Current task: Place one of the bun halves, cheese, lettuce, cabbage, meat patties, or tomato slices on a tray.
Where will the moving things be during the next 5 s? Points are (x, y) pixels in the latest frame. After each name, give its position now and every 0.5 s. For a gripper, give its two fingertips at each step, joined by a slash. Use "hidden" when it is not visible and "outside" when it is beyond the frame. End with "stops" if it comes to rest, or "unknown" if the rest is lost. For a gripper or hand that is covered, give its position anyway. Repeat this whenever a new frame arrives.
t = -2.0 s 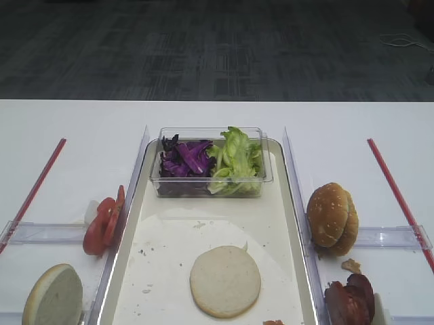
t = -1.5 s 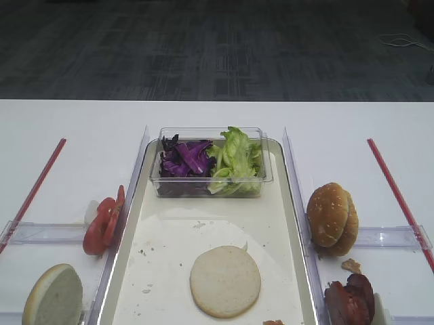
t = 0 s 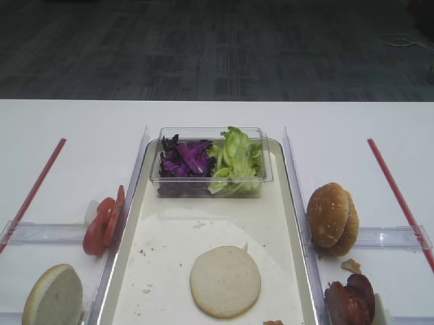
black robot gripper: outside outside outside outside outside (393, 120)/(431, 121) (379, 118)/(414, 119) (371, 119)/(404, 119) (320, 126)/(352, 122) (259, 136)/(291, 133) (227, 140)/(255, 139)

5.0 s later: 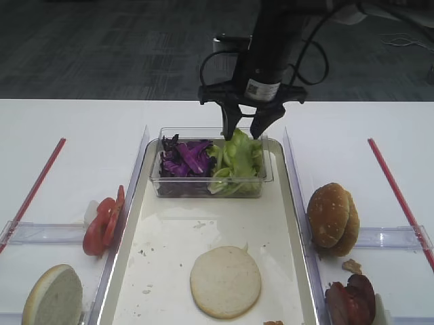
green lettuce leaf: (238, 155) (238, 155) (240, 157) (239, 155) (237, 150) (235, 143) (232, 133) (232, 142) (231, 179) (225, 221) (226, 261)
black robot gripper: (227, 139)/(255, 138) (227, 150)/(252, 149) (230, 158)/(255, 157) (234, 159)/(253, 157) (238, 155)/(248, 153) (240, 149)/(245, 147) (239, 140)/(244, 138) (240, 149)/(244, 147) (236, 187)/(241, 185) (229, 227)/(235, 224) (231, 261)/(236, 258)

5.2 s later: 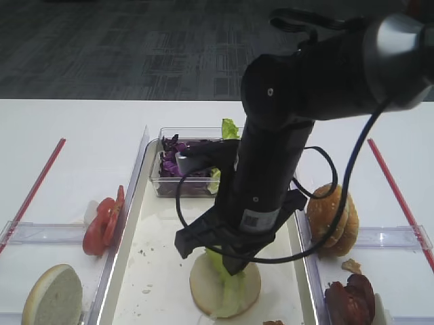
green lettuce leaf: (226, 277) (226, 280) (226, 284) (227, 287) (227, 287) (227, 287) (224, 284) (218, 280) stops
black robot gripper: (231, 275)/(237, 272) (230, 280)/(236, 277) (229, 285)/(235, 282) (227, 289)/(236, 285) (219, 295)/(245, 279) (214, 299)/(251, 276) (206, 283)/(244, 260) (199, 241)/(237, 220) (209, 195)/(247, 181) (235, 167)/(271, 159) (288, 143)/(323, 139)

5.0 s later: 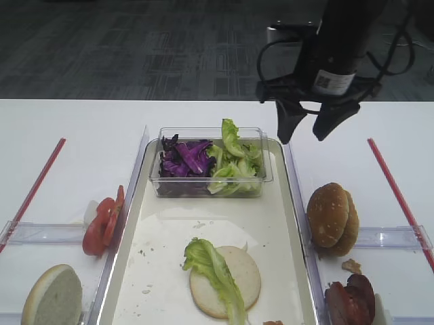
black robot gripper: (284, 144)/(319, 140) (330, 131)/(367, 130) (368, 126)/(406, 126) (385, 125)/(423, 125) (387, 121)/(425, 121) (404, 130)/(433, 131) (425, 180)/(433, 182) (433, 205)/(433, 207) outside outside outside

